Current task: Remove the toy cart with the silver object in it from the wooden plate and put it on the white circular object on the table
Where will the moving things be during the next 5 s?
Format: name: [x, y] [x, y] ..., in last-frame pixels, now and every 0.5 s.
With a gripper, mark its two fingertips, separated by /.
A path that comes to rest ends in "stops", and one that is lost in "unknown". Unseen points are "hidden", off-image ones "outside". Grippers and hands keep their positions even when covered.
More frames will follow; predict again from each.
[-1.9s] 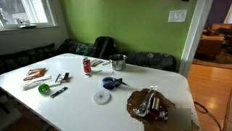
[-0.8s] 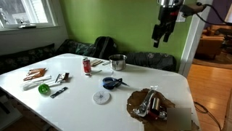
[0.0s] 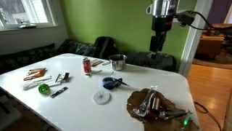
gripper: [159, 51]/[154, 58] [162, 57]/[162, 66] [170, 72]/[178, 85] [178, 88]/[187, 102] [160, 81]/[173, 91] [159, 88]/[179, 97] [158, 88]/[179, 96] [153, 92]/[174, 99] [151, 99]/[167, 107] [144, 100]/[162, 109] [147, 102]/[165, 111]

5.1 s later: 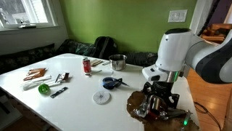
red toy cart: [155, 110] [155, 109] [154, 106] [148, 95] [137, 82] [123, 66] [114, 73] [119, 82] [114, 81] [108, 85] [104, 90]
silver metal cylinder: [156, 105] [157, 105] [155, 102] [149, 92] [137, 79] [123, 64] [113, 71] [118, 80] [113, 79] [107, 83] [103, 88]
plastic-wrapped cutlery: [146, 104] [147, 103] [147, 101] [151, 102] stops
gripper: [148, 102]/[165, 111] [151, 105]/[162, 111] [151, 104]/[159, 109] [144, 90]/[151, 96] [136, 82]/[141, 88] [117, 57]/[120, 61] [114, 66]/[117, 71] [115, 81]/[120, 84] [110, 78]/[114, 80] [106, 81]/[109, 84] [103, 86]/[105, 89]

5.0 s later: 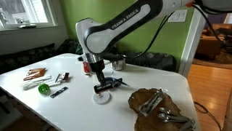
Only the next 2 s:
red toy cart: [104, 90] [104, 91] [102, 94] stops
silver metal cylinder: [103, 88] [103, 89] [101, 92] [102, 93] [103, 93]
gripper: [103, 86]/[105, 89] [103, 87]/[105, 91] [102, 90]/[103, 93] [101, 89]/[103, 94] [97, 77]/[98, 86]

